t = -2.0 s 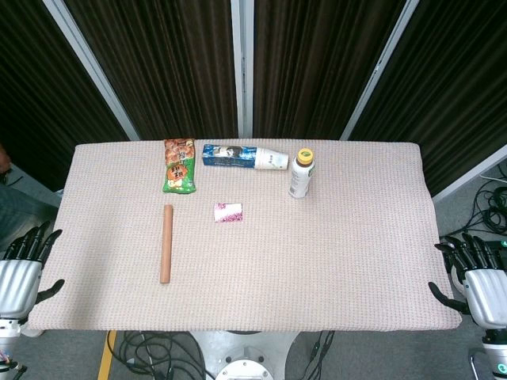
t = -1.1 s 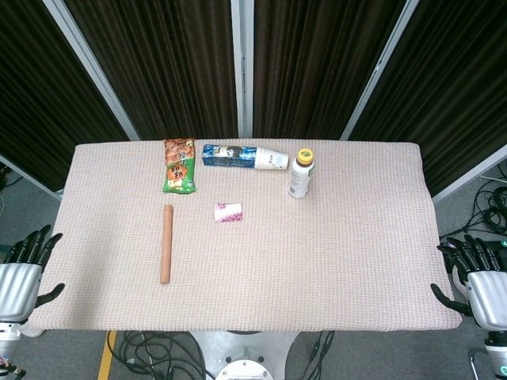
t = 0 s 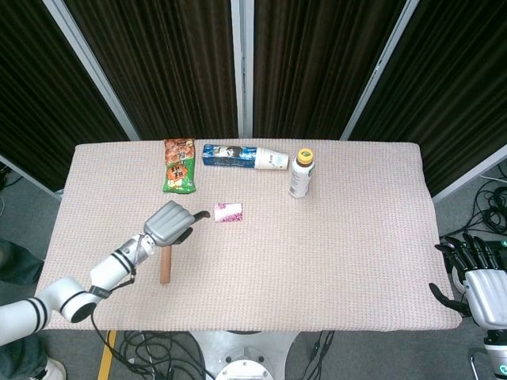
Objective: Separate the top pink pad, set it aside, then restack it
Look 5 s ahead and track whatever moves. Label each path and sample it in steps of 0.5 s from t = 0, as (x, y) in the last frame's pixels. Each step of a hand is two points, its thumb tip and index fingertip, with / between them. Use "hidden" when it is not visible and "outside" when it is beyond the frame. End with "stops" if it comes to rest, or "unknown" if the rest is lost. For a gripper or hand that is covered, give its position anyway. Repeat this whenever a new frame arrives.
pink patterned card: (228, 212) (228, 212) (228, 212) (230, 215) (234, 230) (236, 236) stops
pink patterned card: hidden hidden hidden (230, 215) (231, 216) (231, 216) (231, 216) (221, 215) (221, 215) (220, 215) (206, 216)
left robot hand: (192, 229)/(209, 216) (208, 227)/(225, 211) (208, 222)/(221, 206) (211, 226)/(226, 210) (216, 238)/(232, 225) (221, 238)/(238, 224) (223, 230)/(238, 212) (213, 230)/(228, 214) (205, 229)/(220, 213) (213, 231)/(228, 214) (203, 231)/(217, 215)
right robot hand: (430, 284)/(435, 246) (431, 282)/(436, 243) (433, 278)/(436, 240) (434, 279)/(439, 241) (435, 279)/(440, 241) (436, 280)/(442, 242) stops

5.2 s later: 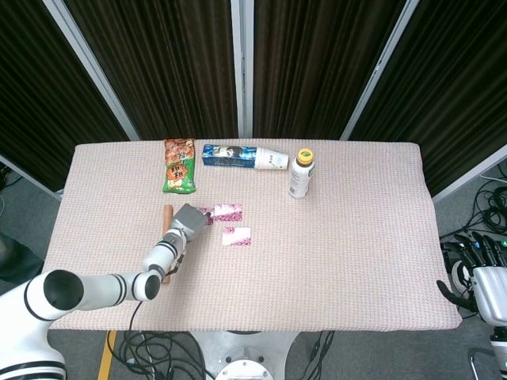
pink patterned card: (228, 212) (228, 212) (228, 212) (228, 212) (228, 212) (228, 214) (233, 215) (233, 225) (233, 231) (235, 235) (237, 237)
left robot hand: (196, 230)/(210, 215) (199, 227)/(214, 207) (210, 228)/(221, 201) (216, 226)/(227, 201) (221, 222)/(232, 203) (222, 223)/(232, 205) (226, 223)/(237, 206) (224, 234)/(235, 216) (225, 241)/(236, 222) (227, 247)/(238, 226) (230, 247)/(240, 225)

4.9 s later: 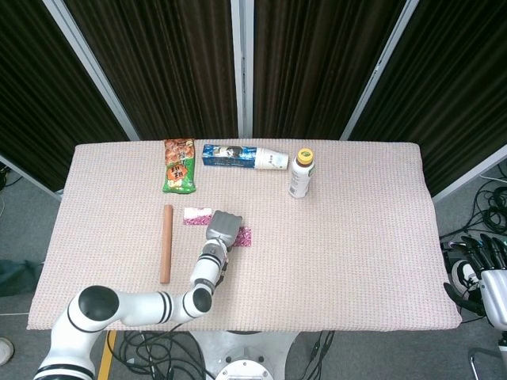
pink patterned card: (197, 216) (197, 216) (197, 216) (197, 216) (197, 217) (200, 219) (213, 222) (230, 233) (234, 235) stops
left robot hand: (231, 248)/(241, 227) (227, 241)/(237, 215) (200, 227)/(207, 209) (196, 228)/(203, 210) (196, 228)/(202, 211) (199, 230)/(206, 213) (210, 233)/(218, 215) (227, 242)/(235, 225) (232, 244)/(239, 227) (236, 246)/(243, 228) (237, 244)/(244, 224)

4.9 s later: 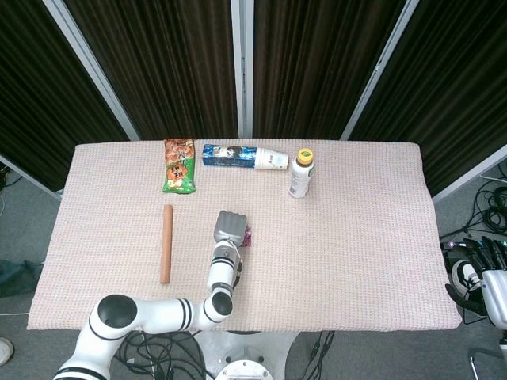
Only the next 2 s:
left robot hand: (238, 246)/(245, 229) (235, 234)/(242, 202) (190, 217)/(197, 183) (122, 232)/(127, 198) (86, 256)/(87, 219)

